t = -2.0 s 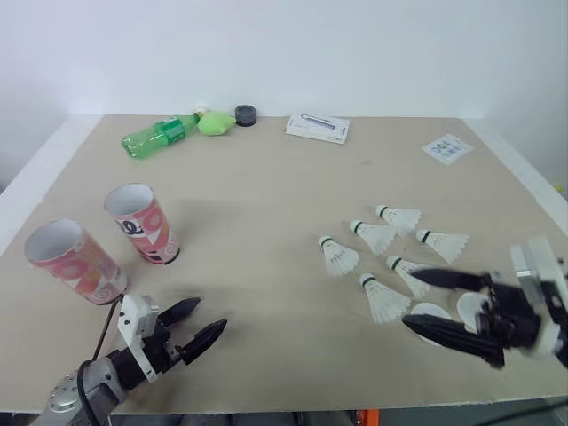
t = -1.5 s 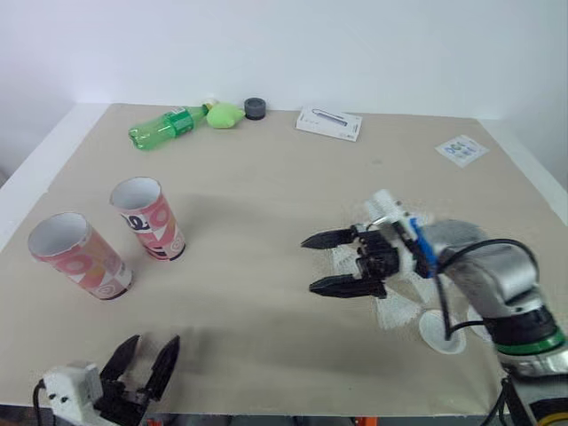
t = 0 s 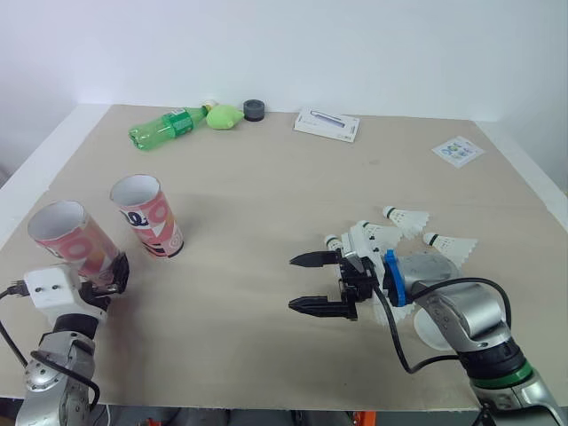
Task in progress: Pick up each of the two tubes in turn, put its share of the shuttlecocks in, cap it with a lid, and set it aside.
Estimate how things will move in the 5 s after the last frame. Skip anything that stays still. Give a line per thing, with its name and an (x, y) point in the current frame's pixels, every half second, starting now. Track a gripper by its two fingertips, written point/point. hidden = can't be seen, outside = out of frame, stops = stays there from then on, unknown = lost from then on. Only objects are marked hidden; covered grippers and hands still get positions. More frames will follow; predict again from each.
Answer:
pink and orange patterned tube: (76, 246) (110, 261) (144, 277) (206, 275) (243, 268) (256, 266) (265, 263) (268, 258) (278, 256) (282, 256) (287, 259)
white feather shuttlecock: (389, 301) (390, 301) (391, 301) (395, 303) (397, 305) (406, 309) (412, 311) (413, 311) (418, 314) stops
white feather shuttlecock: (343, 256) (345, 256) (346, 256) (349, 257) (351, 257) (361, 260) (368, 262) (368, 263) (374, 265) stops
white feather shuttlecock: (421, 278) (422, 278) (423, 279) (427, 281) (431, 283) (441, 288) (448, 290) (448, 291) (456, 296) stops
round white plastic lid: (438, 329) (439, 330) (441, 330) (445, 333) (448, 336) (458, 341) (464, 344) (464, 344) (470, 349) stops
left gripper: (82, 257)/(123, 253) (106, 272)/(148, 278) (130, 288)/(172, 303) (188, 279)/(214, 307) (223, 273)/(236, 303) (235, 270)/(247, 298) (244, 266)/(255, 294) (248, 262)/(258, 289) (257, 259)/(268, 287) (261, 261)/(272, 288) (265, 265)/(276, 292)
right gripper: (289, 262)/(288, 304) (298, 256)/(297, 298) (306, 250)/(306, 292) (359, 261)/(353, 304) (409, 286)/(396, 330) (406, 317)/(385, 356) (403, 334)/(377, 366) (399, 327)/(373, 355) (393, 327)/(367, 356) (389, 321)/(364, 351) (405, 335)/(381, 361)

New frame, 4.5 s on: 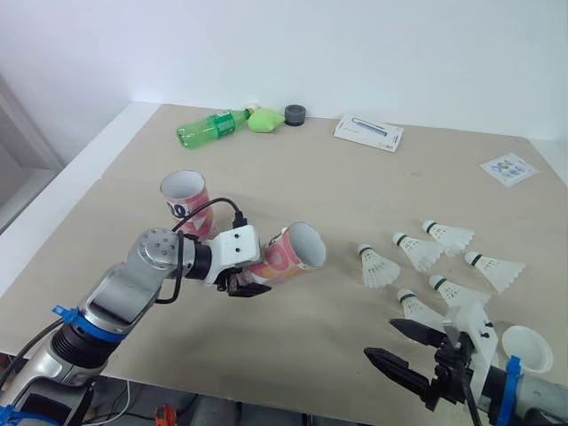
pink and orange patterned tube: (282, 256) (287, 259) (291, 262) (294, 264) (294, 264) (296, 264) (299, 264) (300, 264) (302, 260) stops
white feather shuttlecock: (421, 316) (419, 315) (418, 314) (421, 317) (409, 310) (395, 288) (379, 264) (359, 247) (322, 254) (296, 263) (292, 264)
left gripper: (261, 261)/(272, 288) (265, 265)/(276, 292) (270, 268)/(280, 297) (272, 271)/(283, 299) (272, 271)/(283, 299) (275, 269)/(285, 298) (278, 268)/(288, 296) (278, 268)/(288, 296) (280, 264)/(290, 293) stops
right gripper: (389, 321)/(364, 351) (405, 335)/(381, 361) (421, 348)/(399, 371) (417, 327)/(391, 341) (419, 327)/(401, 331) (415, 304)/(399, 311) (406, 278)/(392, 288) (386, 255)/(375, 265) (374, 232)/(371, 269) (372, 235)/(369, 285) (382, 278)/(365, 311)

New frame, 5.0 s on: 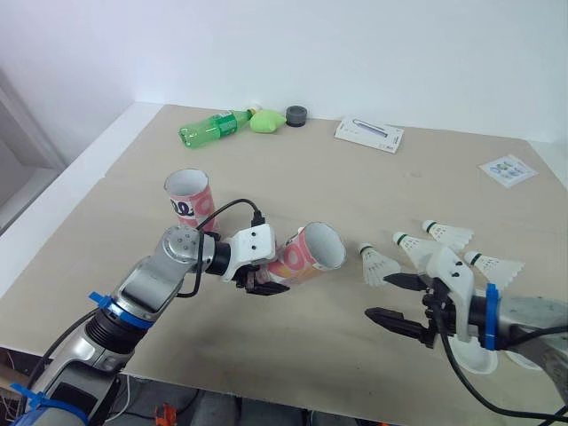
pink and orange patterned tube: (303, 256) (303, 256) (303, 256) (303, 256) (303, 256) (306, 255) (313, 254) (320, 256) (326, 256) stops
white feather shuttlecock: (292, 264) (292, 264) (292, 264) (292, 264) (292, 264) (295, 263) (302, 263) (309, 264) (315, 265) stops
white feather shuttlecock: (378, 264) (386, 262) (366, 256) (372, 227) (359, 227) (324, 247) (315, 255) (321, 256) (326, 257) stops
white feather shuttlecock: (461, 296) (461, 296) (461, 296) (461, 296) (461, 296) (464, 299) (469, 302) (475, 306) (481, 307) (485, 296) (488, 288)
round white plastic lid: (473, 351) (473, 351) (473, 351) (473, 351) (474, 351) (477, 355) (482, 361) (487, 365) (491, 368) stops
left gripper: (280, 260)/(290, 288) (280, 260)/(290, 288) (280, 260)/(290, 288) (280, 260)/(290, 288) (281, 260)/(291, 288) (284, 259)/(294, 287) (290, 260)/(300, 288) (298, 262)/(306, 290) (304, 262)/(311, 292) stops
right gripper: (382, 278)/(365, 311) (388, 264)/(353, 283) (379, 263)/(361, 271) (392, 238)/(379, 247) (382, 234)/(368, 247) (378, 232)/(370, 265) (410, 248)/(401, 288) (453, 285)/(438, 315) (496, 317)/(475, 339) (522, 310)/(498, 328) (536, 295)/(509, 307)

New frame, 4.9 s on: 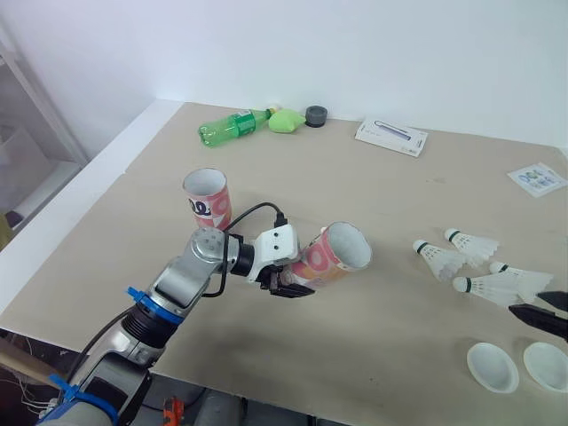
white feather shuttlecock: (488, 288) (487, 292) (487, 290) (486, 288) (479, 295) (432, 266) (376, 227) (363, 233) (346, 240) (340, 241) (351, 248)
left gripper: (307, 263)/(315, 292) (307, 263)/(315, 292) (307, 263)/(315, 292) (306, 263)/(314, 292) (307, 262)/(315, 291) (308, 260)/(316, 289) (310, 257)/(317, 287) (310, 256)/(318, 285) (311, 255)/(318, 283) (311, 255)/(319, 283) (319, 262)/(325, 292)
right gripper: (536, 295)/(509, 307) (537, 295)/(512, 308) (516, 295)/(493, 309) (509, 298)/(482, 310) (497, 303)/(480, 310) (453, 273)/(437, 283) (399, 234)/(384, 248) (390, 219)/(383, 252) (377, 203)/(379, 255) (406, 212)/(401, 254) (379, 235)/(380, 241)

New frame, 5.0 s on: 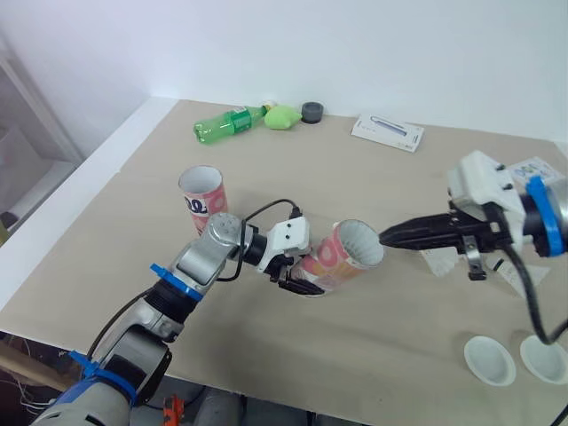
pink and orange patterned tube: (339, 258) (339, 257) (338, 257) (344, 260) (352, 264) (347, 268) (342, 267) stops
white feather shuttlecock: (327, 268) (327, 267) (325, 267) (332, 271) (340, 277) (339, 279) (334, 279) stops
white feather shuttlecock: (339, 258) (338, 258) (334, 260) (339, 264) (347, 269) (345, 271) (339, 271) stops
white feather shuttlecock: (351, 248) (349, 249) (342, 254) (347, 257) (355, 260) (351, 263) (344, 262) stops
round white plastic lid: (490, 360) (488, 359) (487, 358) (487, 358) (486, 358) (483, 354) (479, 349) (482, 352) (480, 351) (477, 349) (473, 343)
left gripper: (319, 262)/(325, 292) (319, 261)/(325, 291) (319, 260)/(325, 290) (327, 262)/(332, 295) (336, 265)/(341, 301) (337, 266)/(342, 305) (334, 264)/(338, 303) stops
right gripper: (379, 235)/(380, 241) (342, 248)/(344, 254) (329, 260)/(332, 263) (357, 241)/(359, 245) (394, 215)/(396, 221) (449, 244)/(447, 253) (484, 288)/(476, 316) (484, 290)/(484, 335) (472, 300)/(473, 342) (469, 312)/(469, 339) (469, 319)/(467, 326)

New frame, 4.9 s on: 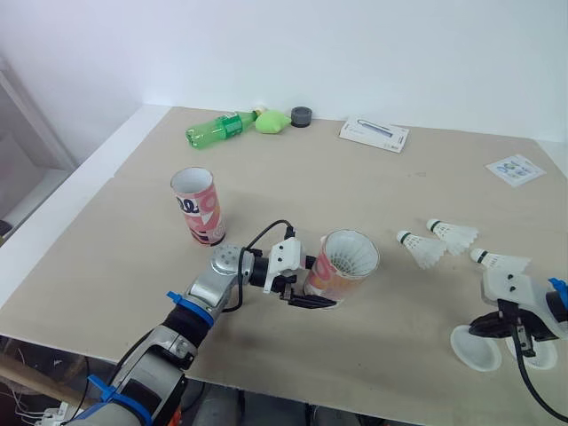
round white plastic lid: (476, 348) (464, 322) (417, 249) (389, 243) (363, 238) (350, 239) stops
right gripper: (470, 324)/(469, 331) (461, 297)/(459, 304) (409, 217)/(407, 226) (374, 217)/(375, 224) (342, 218)/(346, 223) (327, 219)/(330, 225) (332, 223)/(335, 229) (323, 212)/(335, 233) (331, 197)/(340, 218) (353, 227)/(357, 235) (356, 242)/(360, 247)

